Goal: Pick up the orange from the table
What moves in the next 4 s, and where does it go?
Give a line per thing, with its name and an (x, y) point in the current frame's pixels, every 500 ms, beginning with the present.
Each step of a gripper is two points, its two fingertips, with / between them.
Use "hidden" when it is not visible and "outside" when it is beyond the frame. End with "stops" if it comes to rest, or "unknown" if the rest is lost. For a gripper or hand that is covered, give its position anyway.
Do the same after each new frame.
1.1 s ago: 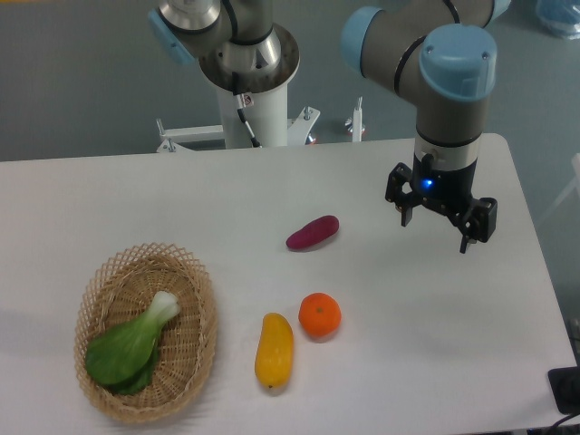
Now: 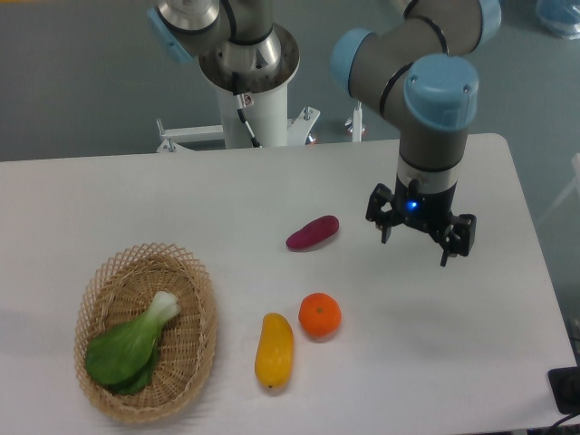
round orange: (320, 315) (320, 315) (320, 315) (320, 315) (319, 315) (338, 310) (374, 301) (397, 239) (407, 216)
gripper: (443, 259)/(388, 238) (404, 283)/(354, 262) (356, 308)/(308, 290) (341, 318)/(295, 301) (339, 320)/(298, 305) (337, 322)/(310, 312) (396, 309)/(363, 301) (416, 243)/(383, 229) (424, 224)/(391, 210)

